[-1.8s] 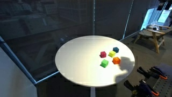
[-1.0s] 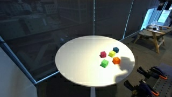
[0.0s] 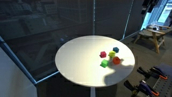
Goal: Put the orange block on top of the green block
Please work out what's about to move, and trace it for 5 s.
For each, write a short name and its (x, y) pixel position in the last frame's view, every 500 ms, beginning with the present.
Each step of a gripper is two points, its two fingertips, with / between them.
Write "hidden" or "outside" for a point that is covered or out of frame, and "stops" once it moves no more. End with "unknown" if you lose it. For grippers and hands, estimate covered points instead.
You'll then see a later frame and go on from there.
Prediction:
gripper: (149, 13)/(143, 15) (140, 20)/(133, 22) (134, 27)/(125, 29) (128, 34)/(120, 36) (127, 37)/(119, 39) (127, 37)/(119, 39) (126, 41)/(118, 44) (124, 46)/(115, 48) (125, 49)/(116, 50) (126, 51)/(118, 52) (124, 53)/(116, 55)

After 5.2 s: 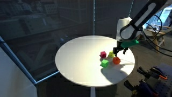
orange block: (116, 61) (116, 61) (116, 61) (116, 61) (116, 61) (117, 60) (117, 60) (116, 58) (116, 56) (115, 54) (113, 55)
gripper: (124, 54)/(116, 56) (123, 56)/(116, 58) (122, 56)/(115, 58) (121, 56)/(114, 58) (120, 57)/(113, 59) (119, 59)/(114, 60) (118, 59)/(114, 60) (118, 56)/(113, 57) (118, 53)/(114, 55) (116, 52)/(112, 54) (113, 53)/(110, 55)

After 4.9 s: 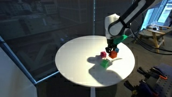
orange block: (113, 55) (112, 56) (110, 56) (109, 57) (107, 58) (107, 59) stops
gripper: (114, 53)/(110, 55) (112, 54)/(109, 57) (110, 54)/(108, 57) (109, 54)/(106, 58) (108, 56)/(105, 59) (107, 56)/(104, 59) (107, 55)/(103, 60) (109, 54)/(104, 59) (110, 52)/(105, 56) (112, 47)/(106, 51) (114, 43)/(107, 46)

